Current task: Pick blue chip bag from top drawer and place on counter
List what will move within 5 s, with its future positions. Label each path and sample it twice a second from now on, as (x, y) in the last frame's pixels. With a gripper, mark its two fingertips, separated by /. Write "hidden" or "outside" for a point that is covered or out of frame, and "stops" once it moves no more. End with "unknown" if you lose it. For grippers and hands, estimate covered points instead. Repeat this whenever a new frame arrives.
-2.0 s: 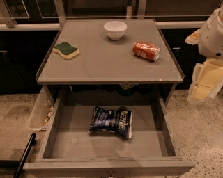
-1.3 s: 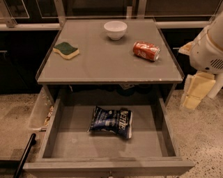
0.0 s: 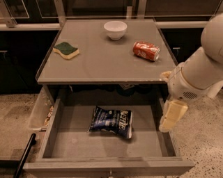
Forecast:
robot gripper: (162, 131)/(161, 75) (143, 140)/(146, 91) (133, 143)/(139, 97) (128, 143)/(135, 99) (124, 144)/(131, 101) (118, 142)/(126, 101) (115, 140)/(122, 101) (110, 141)/(117, 104) (107, 138)/(113, 107) (105, 132)/(109, 113) (105, 129)/(109, 113)

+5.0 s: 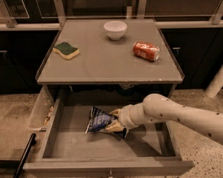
blue chip bag: (107, 123) (108, 121) (111, 119) (119, 110) (124, 95) (124, 82) (122, 73) (114, 60) (107, 46) (109, 47) (110, 48)
robot gripper: (105, 129)/(109, 113) (106, 126)/(111, 112) (109, 124)/(114, 110) (117, 116)/(121, 99) (122, 102)/(125, 84) (122, 89)/(126, 71) (120, 80)/(123, 62) (113, 66)/(116, 48) (106, 52)/(109, 35) (108, 52)/(112, 36) (109, 53)/(113, 38)

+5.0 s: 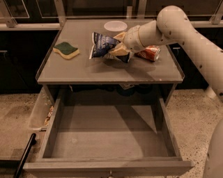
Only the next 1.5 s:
robot gripper: (109, 53)/(113, 38) (110, 55)/(114, 40) (109, 58)/(114, 41) (109, 62)/(114, 41)

